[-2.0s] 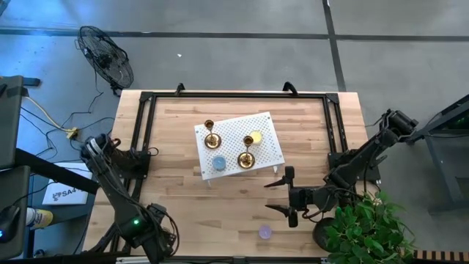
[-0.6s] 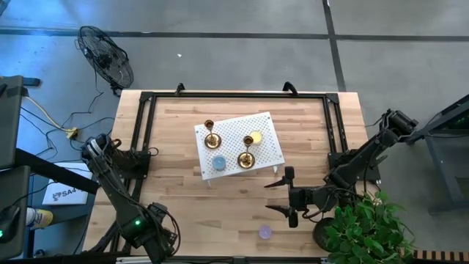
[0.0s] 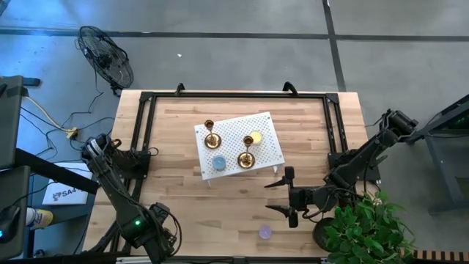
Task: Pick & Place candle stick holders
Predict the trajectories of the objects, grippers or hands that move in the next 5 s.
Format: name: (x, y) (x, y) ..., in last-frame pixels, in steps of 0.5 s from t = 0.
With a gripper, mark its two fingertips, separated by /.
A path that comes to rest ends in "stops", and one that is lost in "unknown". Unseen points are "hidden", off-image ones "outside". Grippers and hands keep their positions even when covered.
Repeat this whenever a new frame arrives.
brass candlestick holder: (163, 237) (163, 237) (163, 238) (171, 238) (179, 238) (189, 234) (217, 218) (243, 207) (253, 201) (261, 196) (259, 195)
robot's left gripper: (143, 230)/(158, 240) (141, 232)/(156, 242) (145, 232)/(155, 239) (148, 234)/(154, 238) (157, 230)/(163, 235) (178, 224)/(183, 230) (206, 210)/(209, 217) (237, 194)/(240, 202) (248, 188)/(249, 196) stops
robot's right gripper: (266, 206)/(264, 188) (266, 206)/(265, 188) (266, 208)/(265, 190) (266, 208)/(264, 190) (268, 215)/(264, 197) (268, 217)/(263, 199) (265, 214)/(259, 196) (264, 211)/(259, 193) (260, 203)/(257, 186) stops

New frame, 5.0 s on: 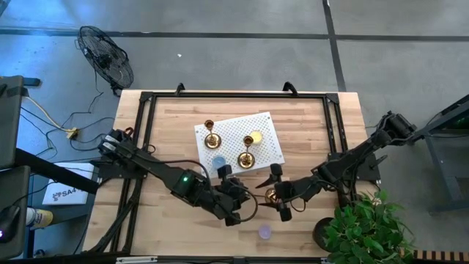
brass candlestick holder: (259, 195) (260, 194) (261, 194) (261, 194) (261, 194) (265, 187) (269, 179) (274, 170) (273, 159) (273, 145) (284, 116)
robot's left gripper: (248, 190)/(249, 197) (249, 188)/(251, 196) (250, 188)/(251, 197) (250, 189)/(251, 199) (250, 186)/(252, 197) (251, 185)/(253, 201) (251, 190)/(254, 212) (229, 198)/(232, 223) (213, 200)/(219, 224) stops
robot's right gripper: (258, 204)/(256, 189) (257, 199)/(256, 193) (257, 195)/(257, 194) (257, 197)/(257, 196) (258, 197)/(258, 197) (259, 199)/(259, 198) (260, 198)/(260, 197) (270, 172)/(270, 172) (266, 152)/(266, 152) (271, 146)/(271, 146) (284, 115)/(284, 114)

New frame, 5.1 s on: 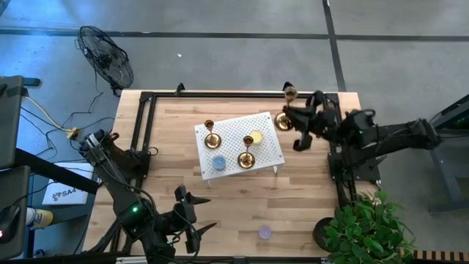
brass candlestick holder: (287, 111) (271, 100) (266, 102) (268, 109) (266, 113) (265, 114) stops
robot's right gripper: (282, 109)/(283, 108) (267, 95)/(267, 95) (267, 101)/(267, 101) (268, 109)/(268, 109) (263, 111)/(263, 111) stops

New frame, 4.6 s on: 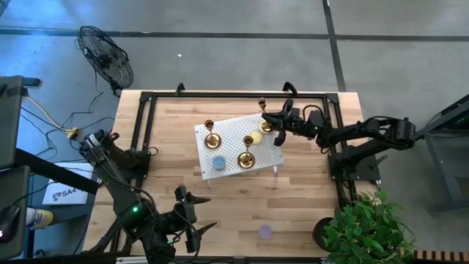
brass candlestick holder: (265, 117) (262, 114) (259, 112) (255, 115) (254, 115) (253, 118) (253, 120) (255, 121) stops
robot's right gripper: (262, 115)/(262, 115) (262, 113)/(262, 113) (255, 111)/(256, 110) (252, 113)/(252, 113) (252, 114)/(252, 114) (250, 119)/(250, 119) (250, 119)/(250, 119) (249, 124)/(249, 123) (248, 127)/(249, 124) (248, 128)/(249, 122) (248, 129)/(250, 119)

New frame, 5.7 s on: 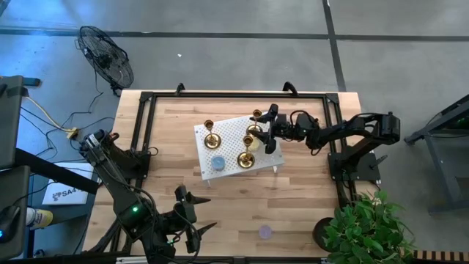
robot's right gripper: (248, 130)/(250, 119) (251, 131)/(252, 119) (251, 131)/(254, 119) (252, 130)/(254, 119) (255, 132)/(257, 121) (265, 132)/(267, 120) (283, 162)/(279, 149) (289, 203)/(281, 190) (280, 219)/(275, 206) (276, 237)/(271, 224) (273, 243)/(268, 230)

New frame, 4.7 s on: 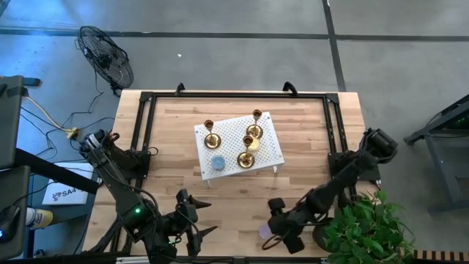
robot's right gripper: (275, 240)/(270, 227) (272, 243)/(267, 230) (273, 239)/(268, 226) (272, 241)/(268, 228) (271, 243)/(266, 230) (269, 237)/(267, 224) (270, 234)/(268, 221) (269, 239)/(265, 226) (267, 235)/(263, 223) stops

